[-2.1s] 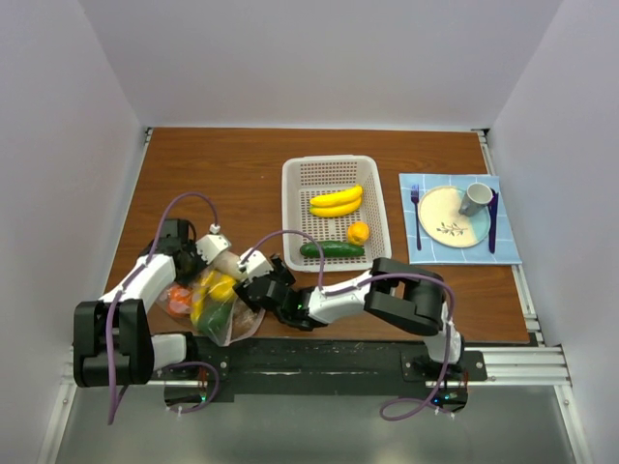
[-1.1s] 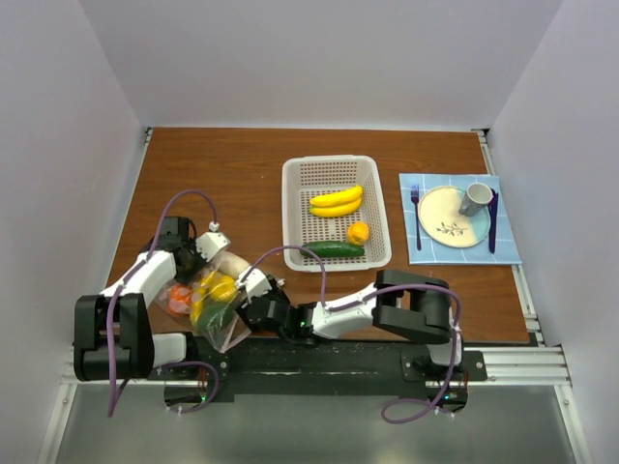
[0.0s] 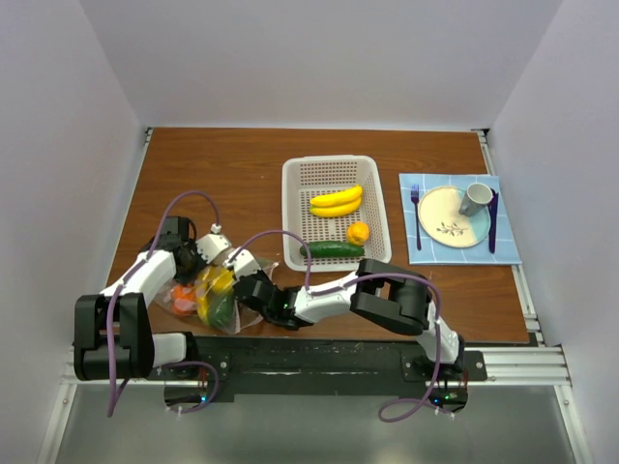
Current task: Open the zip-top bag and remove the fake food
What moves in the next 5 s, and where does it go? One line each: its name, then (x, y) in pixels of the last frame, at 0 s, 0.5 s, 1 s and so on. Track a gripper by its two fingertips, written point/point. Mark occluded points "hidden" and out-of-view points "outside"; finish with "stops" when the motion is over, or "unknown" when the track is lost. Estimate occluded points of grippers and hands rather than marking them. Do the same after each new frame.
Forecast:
white radish with green leaves: (235, 260) (237, 265) (263, 297) (279, 308) (272, 301) (268, 294) (301, 297) (319, 220) (321, 212) (320, 217) (320, 219)
dark green avocado: (222, 310) (223, 312) (222, 313) (222, 313) (227, 312) (234, 312) (249, 317) (239, 312) (240, 312) stops
single yellow banana: (204, 296) (203, 297) (203, 297) (203, 297) (208, 295) (214, 293) (222, 289) (213, 288) (213, 291) (216, 295) (216, 297)
round yellow-green citrus fruit: (223, 281) (223, 283) (222, 284) (222, 284) (227, 283) (234, 281) (240, 282) (229, 281) stops
red-orange tomato: (185, 299) (184, 298) (185, 297) (185, 297) (190, 295) (197, 292) (205, 289) (196, 286) (195, 289) (195, 295) (195, 296)
robot's left gripper: (186, 275)/(186, 275) (186, 275)/(186, 275) (185, 273)/(185, 273) (185, 273)/(185, 273) (185, 273)/(185, 273) (191, 250)/(191, 250) (181, 243)/(181, 243) (169, 240)/(169, 240) (175, 246)/(175, 246) (178, 274)/(178, 274) (178, 272)/(178, 272)
robot's right gripper: (248, 279)/(250, 277) (259, 288)/(259, 288) (286, 324)/(286, 324) (297, 329)/(318, 309) (276, 317)/(297, 291) (287, 302)/(291, 298) (323, 311)/(330, 304) (334, 239)/(344, 234) (313, 242)/(346, 227) (288, 319)/(305, 297) (260, 320)/(278, 297)

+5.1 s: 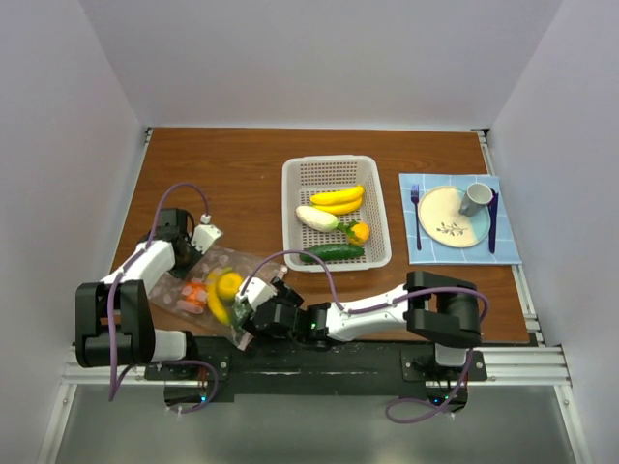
dark green avocado: (244, 313) (229, 317) (221, 322) (216, 329) (231, 333) (265, 314) (308, 265) (328, 249) (329, 252) stops
single yellow banana: (216, 297) (208, 300) (205, 304) (204, 308) (210, 308) (208, 304) (208, 296) (213, 294) (215, 295) (219, 297) (223, 296)
round yellow-green citrus fruit: (230, 286) (228, 285) (226, 289) (226, 292) (235, 296) (234, 292) (231, 286) (237, 294) (237, 298) (235, 301) (239, 297)
green cucumber: (332, 252) (332, 252) (332, 252) (332, 252) (332, 252) (332, 252) (331, 250) (329, 244) (329, 239) stops
robot's left gripper: (178, 272)/(178, 272) (182, 273)/(182, 273) (187, 276)/(187, 276) (190, 282)/(190, 282) (190, 282)/(190, 282) (181, 273)/(181, 273) (185, 263)/(185, 263) (173, 232)/(199, 253) (179, 284)/(179, 284) (186, 281)/(186, 281) (203, 283)/(203, 283)
robot's right gripper: (258, 322)/(277, 296) (232, 327)/(252, 298) (217, 329)/(237, 299) (198, 333)/(218, 302) (230, 345)/(245, 318) (262, 336)/(280, 311) (312, 241)/(339, 231) (317, 236)/(351, 224) (280, 320)/(287, 310) (260, 327)/(273, 311) (242, 318)/(265, 292)

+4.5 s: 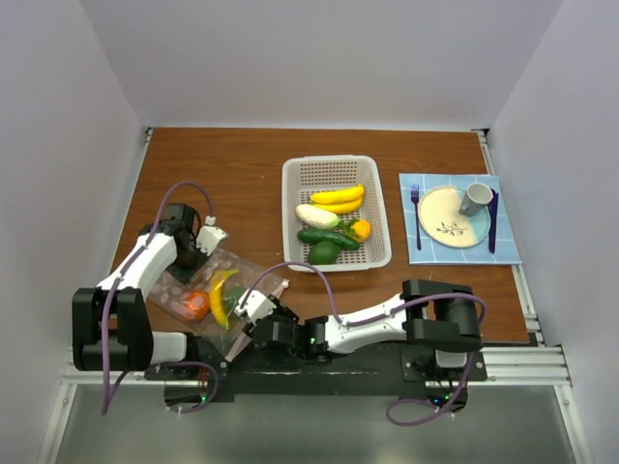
clear dotted zip-top bag: (219, 298) (222, 297) (225, 296) (220, 295) (214, 296) (216, 296) (218, 295) (219, 291) (216, 286) (215, 283) (218, 288)
single yellow banana: (219, 297) (223, 296) (225, 300) (227, 301) (226, 296) (221, 297) (221, 296) (227, 288) (227, 282) (226, 280) (225, 286)
round yellow-green citrus fruit: (235, 301) (239, 297) (241, 296) (243, 296) (242, 291) (239, 287) (239, 287) (243, 283) (245, 277) stops
robot's left gripper: (186, 281)/(186, 281) (202, 284)/(202, 284) (218, 286)/(218, 286) (211, 285)/(211, 285) (194, 279)/(194, 279) (194, 279)/(194, 279) (195, 279)/(195, 279) (203, 279)/(203, 279) stops
robot's right gripper: (260, 327)/(273, 311) (242, 318)/(266, 292) (235, 318)/(258, 292) (245, 313)/(258, 297) (272, 321)/(281, 311) (263, 314)/(263, 314) (240, 327)/(257, 308) (235, 306)/(256, 287) (235, 287)/(261, 268) (231, 282)/(258, 264) (229, 307)/(253, 287)

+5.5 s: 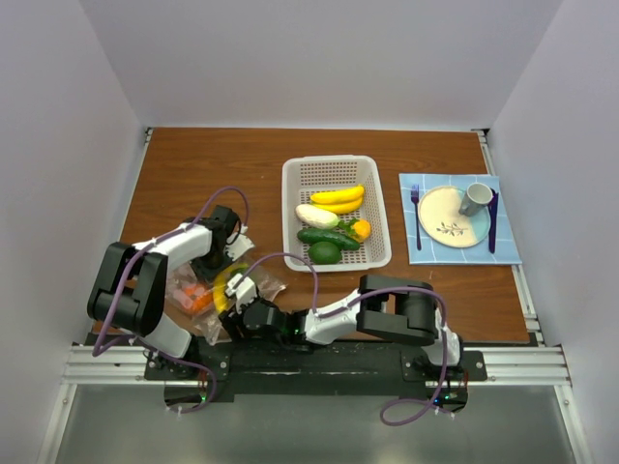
clear dotted zip-top bag: (220, 295) (220, 294) (216, 293) (218, 292) (223, 291) (224, 285) (226, 282) (233, 279) (231, 279) (230, 280) (225, 282)
single yellow banana: (223, 288) (224, 286) (223, 283) (229, 284) (246, 291) (261, 305) (272, 287) (326, 205) (346, 232) (350, 238) (350, 238)
round yellow-green citrus fruit: (241, 277) (242, 277) (243, 276) (249, 276) (260, 281) (276, 302) (283, 307) (288, 311) stops
red-orange tomato: (197, 298) (197, 298) (194, 297) (197, 299) (201, 298) (204, 295) (207, 293) (219, 287) (220, 287) (221, 290) (228, 298)
robot's left gripper: (202, 280)/(202, 280) (202, 280)/(202, 280) (202, 281)/(202, 281) (199, 280)/(199, 280) (193, 279)/(193, 279) (191, 279)/(191, 279) (189, 279)/(189, 279) (214, 251)/(214, 251) (198, 251)/(218, 269) (184, 264)/(209, 283) (187, 278)/(205, 293)
robot's right gripper: (222, 323)/(239, 305) (226, 316)/(241, 302) (210, 314)/(226, 300) (230, 306)/(237, 301) (261, 317)/(266, 312) (284, 332)/(288, 325) (279, 313)/(282, 305) (324, 235)/(337, 230) (312, 250)/(346, 233) (289, 319)/(311, 290) (280, 327)/(300, 300)

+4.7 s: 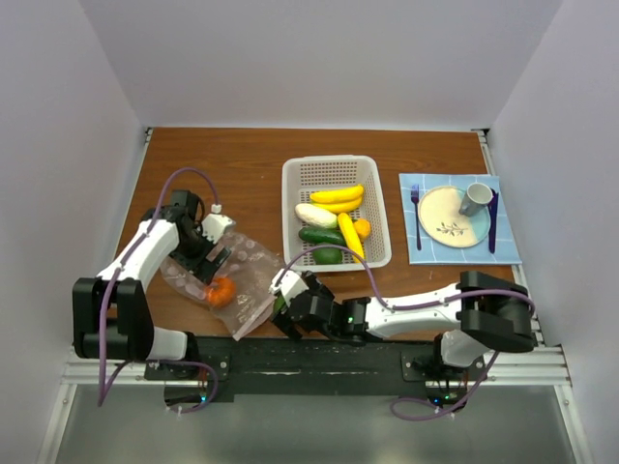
clear dotted zip-top bag: (228, 280) (222, 283) (229, 276) (233, 273) (229, 275) (227, 277) (230, 282) (224, 278) (222, 256) (226, 247) (226, 247)
round yellow-green citrus fruit: (287, 310) (289, 309) (312, 264) (316, 220) (307, 217) stops
red-orange tomato: (221, 292) (234, 303) (238, 295) (239, 292) (237, 295) (235, 296) (238, 300) (249, 300) (294, 245) (328, 211) (336, 206)
robot's left gripper: (185, 265)/(209, 284) (191, 283)/(200, 291) (201, 281)/(201, 281) (201, 275)/(201, 275) (199, 280)/(199, 280) (199, 286)/(199, 286) (205, 287)/(205, 287) (196, 281)/(196, 281) (181, 221)/(209, 236) (184, 203)/(217, 221) (191, 206)/(223, 224)
robot's right gripper: (285, 322)/(306, 294) (276, 325)/(293, 303) (285, 260)/(307, 244) (304, 247)/(336, 230) (260, 311)/(282, 285) (234, 304)/(258, 279) (222, 312)/(246, 286) (238, 310)/(257, 289) (272, 254)/(296, 237) (317, 211)/(352, 199) (336, 219)/(373, 209)

